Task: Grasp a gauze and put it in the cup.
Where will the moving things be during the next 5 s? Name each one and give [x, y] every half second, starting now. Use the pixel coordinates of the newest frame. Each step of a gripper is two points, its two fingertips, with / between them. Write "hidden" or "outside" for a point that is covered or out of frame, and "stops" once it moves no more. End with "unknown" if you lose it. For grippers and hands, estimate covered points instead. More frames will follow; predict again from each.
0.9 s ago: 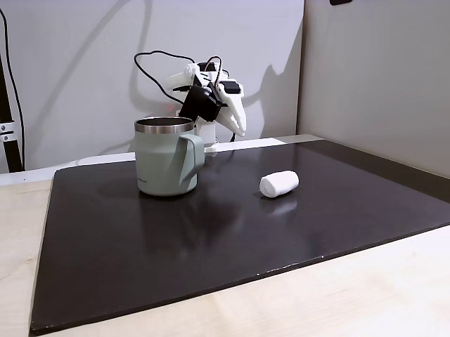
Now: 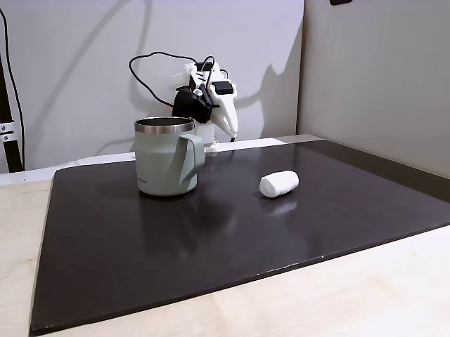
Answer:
white gauze roll: [279, 184] [279, 184] [279, 184] [279, 184] [279, 184] [278, 183] [271, 180] [266, 144] [237, 109] [192, 89] [160, 83]
white robot gripper: [235, 137]/[232, 136] [237, 114]/[234, 114] [253, 127]/[239, 129] [268, 140]/[244, 144] [285, 175]/[257, 171] [293, 190]/[265, 183] [281, 189]/[264, 183] [275, 154]/[262, 150] [246, 119]/[236, 116] [198, 98]/[195, 96] [164, 92]/[166, 90]

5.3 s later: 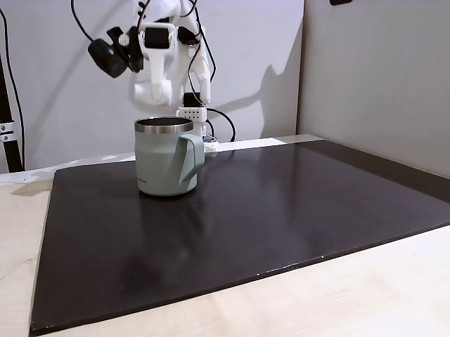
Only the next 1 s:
white gauze roll: [153, 93] [155, 103] [157, 121]
white robot gripper: [157, 100]/[160, 98] [159, 111]/[162, 108] [160, 113]/[163, 112]

